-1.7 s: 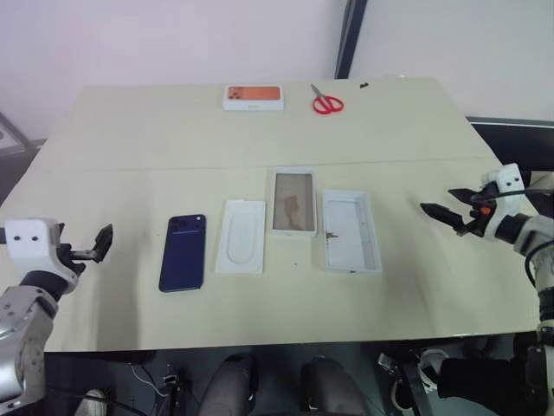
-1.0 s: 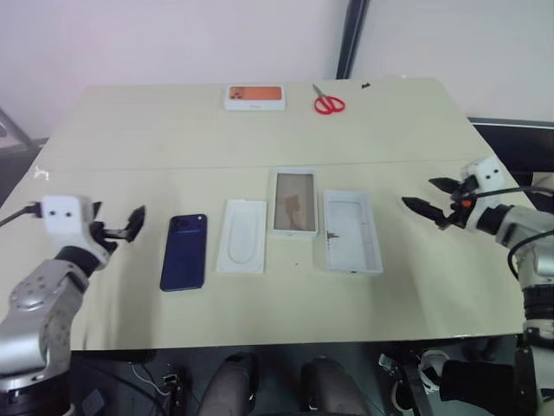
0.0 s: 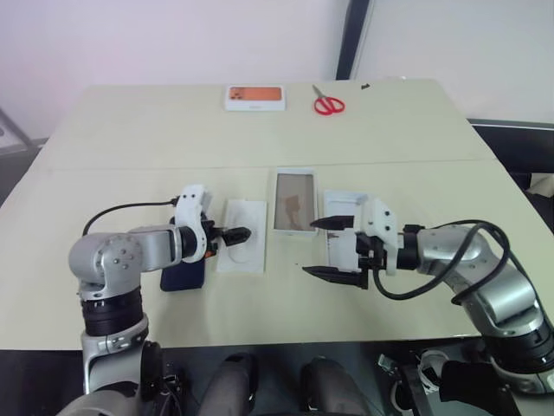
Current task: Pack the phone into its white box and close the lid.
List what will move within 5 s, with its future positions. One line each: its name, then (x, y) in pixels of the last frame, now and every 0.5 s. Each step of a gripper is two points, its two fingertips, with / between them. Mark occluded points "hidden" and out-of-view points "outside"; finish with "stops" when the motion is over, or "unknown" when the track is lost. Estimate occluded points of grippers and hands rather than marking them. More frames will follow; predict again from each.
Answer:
white moulded insert tray: (241, 237) (241, 234) (240, 222) (261, 196) (299, 201) (299, 199) (292, 198) (292, 198) (292, 198) (291, 201) (284, 215)
white box base: (293, 202) (293, 202) (293, 202) (293, 202) (293, 202) (293, 202) (293, 202) (293, 202) (293, 202) (292, 204) (284, 217)
left gripper: (251, 231)/(245, 237) (238, 227)/(234, 235) (228, 214)/(226, 223) (248, 188)/(245, 192) (289, 189)/(286, 194) (300, 183)/(293, 187) (267, 169)/(264, 174) (229, 227)/(205, 207) (222, 257)/(199, 227) (221, 270)/(201, 237) (213, 259)/(186, 230)
right gripper: (302, 269)/(310, 224) (302, 257)/(314, 216) (302, 247)/(317, 208) (308, 238)/(324, 200) (320, 229)/(338, 192) (323, 231)/(340, 197) (319, 193)/(322, 188) (284, 202)/(285, 197) (277, 226)/(280, 211) (279, 247)/(282, 227) (279, 253)/(280, 246)

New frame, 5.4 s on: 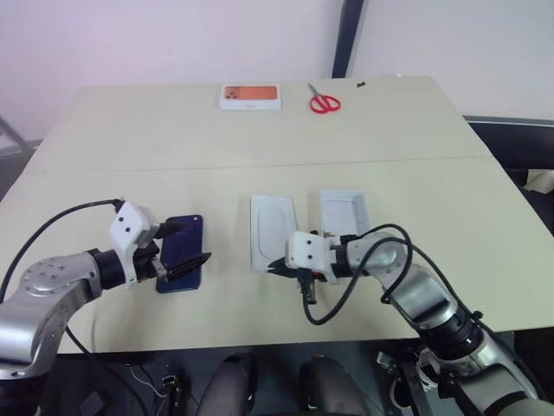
dark blue phone: (183, 253) (183, 253) (184, 253) (186, 253) (191, 251) (191, 249) (191, 249) (204, 242) (247, 230) (271, 233) (276, 237)
left gripper: (211, 254)/(184, 225) (182, 246)/(151, 229) (176, 242)/(152, 239) (194, 244)/(185, 248) (204, 245)/(198, 251) (207, 248)/(201, 255) (197, 248)/(194, 255) (202, 240)/(201, 245) (245, 227)/(242, 232) (270, 223)/(263, 232) (260, 218)/(249, 229)
right gripper: (267, 271)/(268, 265) (250, 252)/(254, 234) (230, 239)/(234, 222) (209, 257)/(211, 236) (208, 259)/(210, 239) (209, 259)/(210, 239) (210, 255)/(211, 237) (225, 239)/(226, 228) (278, 231)/(280, 226) (307, 235)/(309, 233) (313, 233)/(314, 231)

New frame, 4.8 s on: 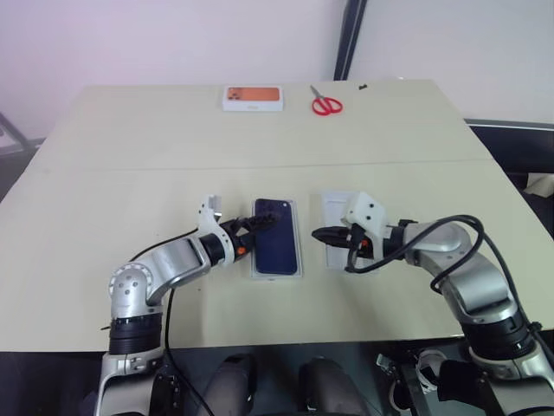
white box base: (277, 240) (277, 240) (277, 240) (281, 241) (301, 244) (317, 247) (317, 247) (317, 247) (328, 251) stops
dark blue phone: (276, 237) (276, 237) (276, 237) (280, 238) (301, 243) (317, 246) (317, 246) (317, 246) (327, 250) stops
white box lid with blue phone picture: (351, 231) (351, 231) (351, 231) (353, 231) (367, 232) (377, 233) (377, 233) (377, 233) (369, 230) stops
left gripper: (279, 218)/(263, 232) (231, 218)/(228, 224) (240, 234)/(238, 234) (254, 243)/(252, 241) (276, 246)/(274, 244) (293, 250)/(292, 246) (279, 247)/(277, 244) (254, 244)/(252, 242) (262, 251)/(261, 248) (269, 249)/(267, 246) (273, 247)/(271, 245)
right gripper: (312, 235)/(313, 232) (314, 231)/(316, 229) (308, 238)/(309, 235) (304, 247)/(305, 242) (323, 254)/(323, 249) (338, 259)/(338, 254) (340, 251)/(349, 239) (336, 251)/(357, 231) (346, 245)/(347, 236) (346, 229)/(358, 219) (367, 268)/(373, 261)

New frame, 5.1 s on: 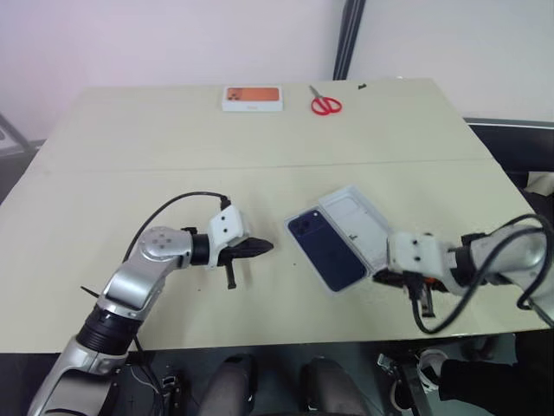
white box base: (330, 251) (325, 248) (318, 243) (314, 240) stops
dark blue phone: (329, 250) (324, 246) (317, 241) (313, 238) stops
white box lid with blue phone picture: (365, 227) (364, 228) (363, 228) (364, 229) (363, 226) (329, 178) (263, 235) (274, 238) (299, 237) (300, 237) (304, 236)
left gripper: (274, 247)/(272, 244) (274, 250)/(272, 248) (274, 254)/(272, 251) (275, 256)/(274, 253) (276, 256)/(274, 253) (245, 232)/(243, 230) (227, 229)/(225, 226) (261, 238)/(260, 235) (282, 236)/(280, 233) (257, 240)/(255, 238) (280, 250)/(279, 248)
right gripper: (372, 279)/(376, 273) (364, 285)/(368, 273) (355, 272)/(361, 252) (356, 260)/(370, 238) (368, 262)/(372, 257) (340, 218)/(344, 215) (285, 270)/(289, 266) (289, 252)/(296, 245) (333, 227)/(352, 212) (337, 223)/(340, 219) (328, 231)/(331, 227)

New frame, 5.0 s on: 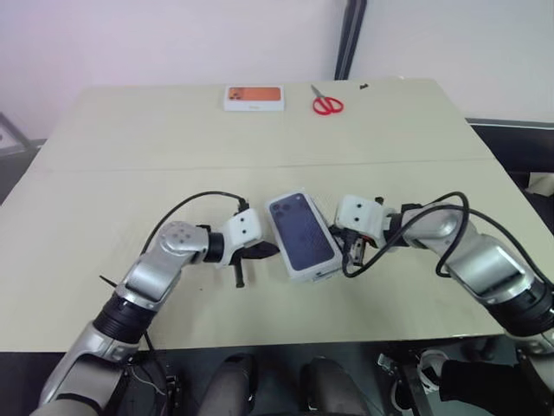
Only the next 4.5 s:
white box lid with blue phone picture: (304, 236) (312, 236) (314, 236) (318, 236) stops
left gripper: (280, 250)/(279, 248) (293, 254)/(291, 251) (297, 256)/(295, 253) (297, 251)/(295, 248) (295, 247)/(293, 244) (292, 244)/(290, 241) (298, 215)/(296, 212) (309, 220)/(307, 218) (288, 229)/(286, 226) (225, 236)/(223, 233)
right gripper: (328, 231)/(331, 227) (339, 231)/(342, 228) (343, 233)/(345, 230) (345, 241)/(347, 238) (345, 251)/(347, 248) (345, 259)/(347, 256) (347, 256)/(350, 252) (348, 252)/(350, 250) (352, 240)/(355, 237) (376, 199)/(377, 197)

